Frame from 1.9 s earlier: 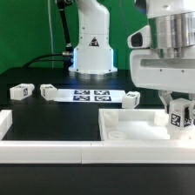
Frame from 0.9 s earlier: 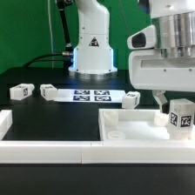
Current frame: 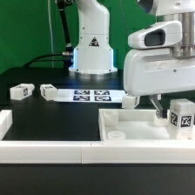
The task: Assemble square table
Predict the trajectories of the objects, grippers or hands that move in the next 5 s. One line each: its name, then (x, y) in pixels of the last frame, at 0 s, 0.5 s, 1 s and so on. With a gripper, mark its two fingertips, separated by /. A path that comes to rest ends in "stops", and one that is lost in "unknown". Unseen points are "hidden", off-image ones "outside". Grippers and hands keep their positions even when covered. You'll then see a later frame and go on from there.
gripper: (166, 118)/outside (176, 116)/(192, 115) (174, 115)/(191, 117) (176, 114)/(188, 118) (183, 113)/(187, 118) (184, 113)/(183, 119) (186, 110)/(184, 122) (188, 92)/(189, 100) (188, 92)/(190, 101) (165, 87)/(175, 94) (162, 89)/(182, 93)

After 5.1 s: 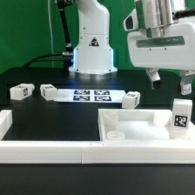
gripper: (159, 89)/(182, 93) (130, 93)/(158, 94) (126, 93)/(154, 94) (114, 90)/(139, 93) (113, 91)/(139, 94) (112, 93)/(137, 96) (118, 95)/(141, 98) (118, 96)/(141, 98) (117, 100)/(139, 103) (123, 101)/(133, 102) (123, 101)/(133, 102)

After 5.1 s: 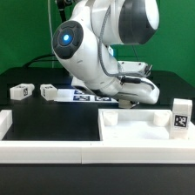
white table leg: (128, 100) (122, 75) (121, 70) (124, 69) (127, 72) (132, 76) (123, 86) (114, 98) (113, 106) (117, 112) (118, 115)
gripper: (123, 101)/(133, 102) (114, 74)/(126, 74) (113, 82)/(125, 82) (118, 61)/(133, 61) (114, 68)/(130, 67) (128, 66)/(145, 66) (111, 78)/(128, 78) (104, 89)/(121, 90) (106, 97)/(124, 98) (109, 102)/(126, 104) (111, 107)/(128, 109)

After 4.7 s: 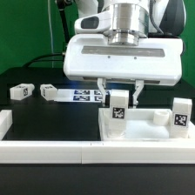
gripper: (110, 105)/(128, 106) (111, 107)/(128, 108) (101, 107)/(137, 110) (100, 107)/(138, 110) (102, 105)/(142, 107) (101, 107)/(139, 108) (107, 107)/(131, 107) (111, 106)/(126, 109) (114, 105)/(121, 109) (114, 104)/(121, 110) (107, 102)/(134, 109)

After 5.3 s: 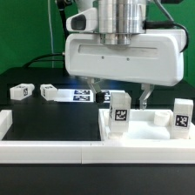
gripper: (102, 103)/(137, 108) (106, 108)/(137, 110) (113, 108)/(129, 110) (117, 108)/(123, 111) (119, 108)/(124, 112) (108, 107)/(136, 111) (102, 108)/(139, 110) (111, 108)/(127, 110) (115, 108)/(123, 111) (117, 108)/(119, 112) (108, 107)/(131, 111)

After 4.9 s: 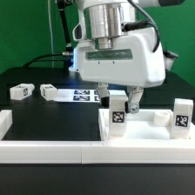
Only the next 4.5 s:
gripper: (108, 108)/(129, 112) (99, 109)/(133, 111) (102, 109)/(133, 110) (110, 109)/(125, 110) (114, 109)/(119, 113) (125, 109)/(124, 113) (108, 107)/(126, 115) (99, 110)/(130, 115) (102, 111)/(132, 115) (111, 111)/(122, 115)

